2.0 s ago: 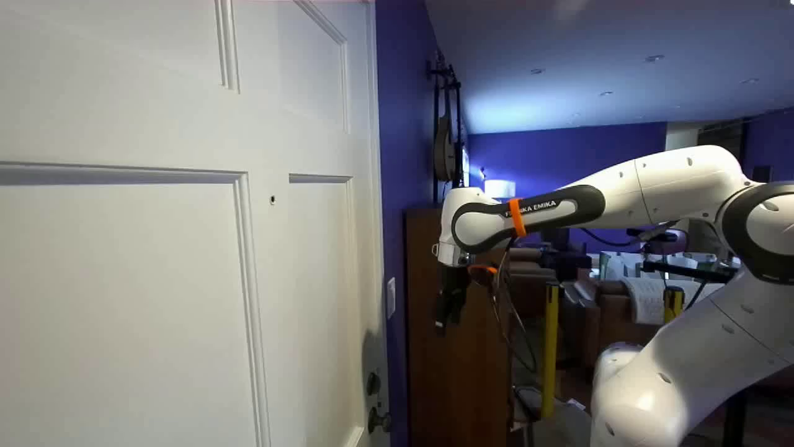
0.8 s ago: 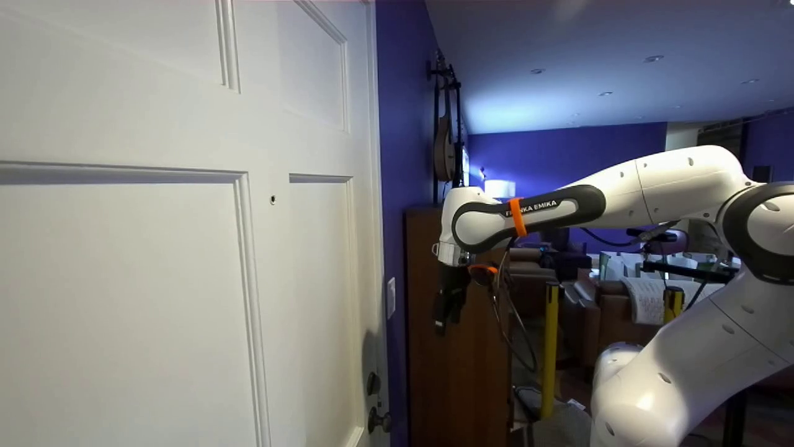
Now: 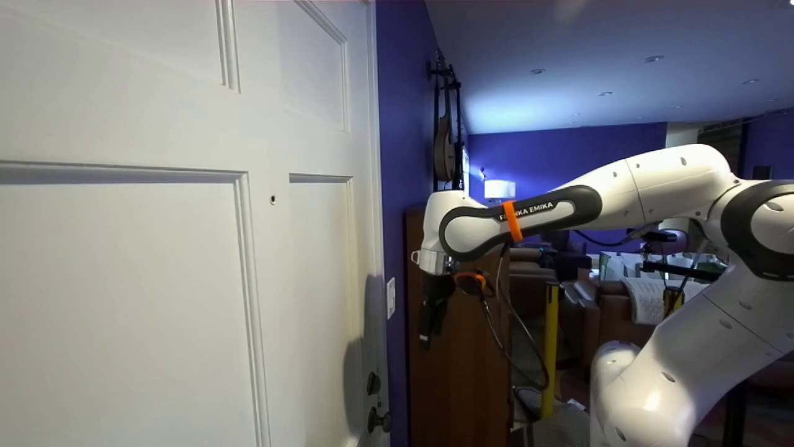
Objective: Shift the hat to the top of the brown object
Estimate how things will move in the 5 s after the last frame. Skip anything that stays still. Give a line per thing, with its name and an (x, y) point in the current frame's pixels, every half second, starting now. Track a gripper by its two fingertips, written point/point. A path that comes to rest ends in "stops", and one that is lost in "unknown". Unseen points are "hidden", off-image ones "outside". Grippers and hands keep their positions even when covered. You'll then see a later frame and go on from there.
gripper: (435, 334)/(424, 349) (404, 375)/(392, 391) (404, 375)/(392, 392) (395, 381)/(383, 398) (379, 422)/(367, 444) (357, 440)/outside outside outside outside (325, 446)/(325, 446) (328, 428)/(328, 429)

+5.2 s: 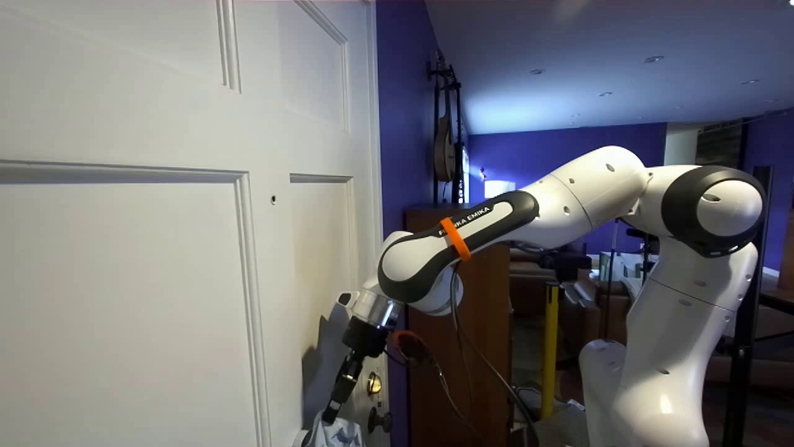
light blue baseball cap: (334, 437) (335, 429) (340, 427) (345, 429) (346, 432) (348, 436) (350, 440) (358, 438) (374, 425) (386, 393) (387, 366)
gripper: (327, 420)/(327, 420) (331, 398)/(331, 399) (348, 393)/(347, 393) (358, 398)/(358, 398) (357, 404)/(357, 405) (339, 404)/(339, 405) (340, 434)/(340, 434) (362, 429)/(362, 429) (376, 391)/(376, 391) (389, 334)/(389, 335) (391, 332)/(391, 332)

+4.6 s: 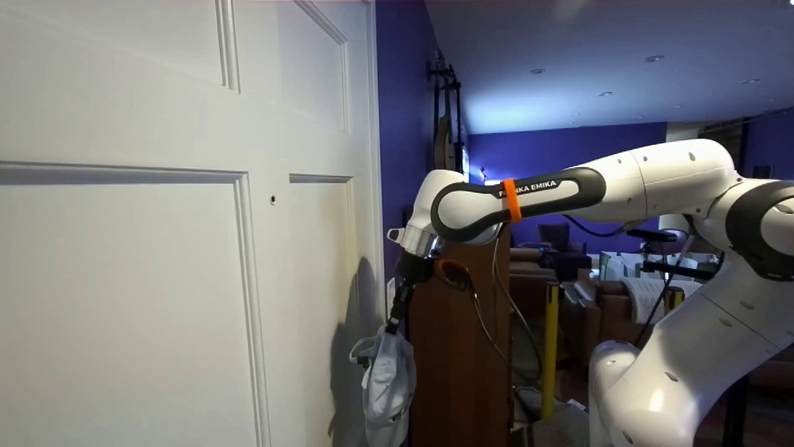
light blue baseball cap: (388, 386) (387, 361) (400, 324) (436, 267) (456, 243) (460, 236) (464, 226) (474, 211) (484, 205) (490, 207) (483, 205)
gripper: (391, 331)/(390, 331) (390, 328)/(390, 328) (409, 263)/(408, 263) (441, 220)/(441, 220) (460, 198)/(460, 198) (463, 195)/(463, 195) (468, 186)/(467, 186) (478, 169)/(478, 168) (491, 166)/(490, 166) (505, 177)/(505, 177) (500, 179)/(499, 179)

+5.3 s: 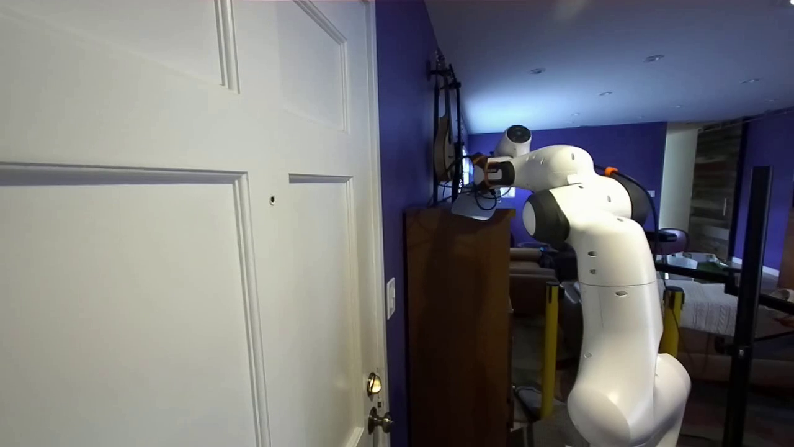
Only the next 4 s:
gripper: (492, 179)/(492, 179) (494, 186)/(494, 186) (501, 182)/(500, 182) (499, 185)/(496, 179) (503, 178)/(496, 162) (497, 177)/(484, 162) (493, 185)/(473, 174) (498, 205)/(473, 198) (505, 222)/(477, 219)

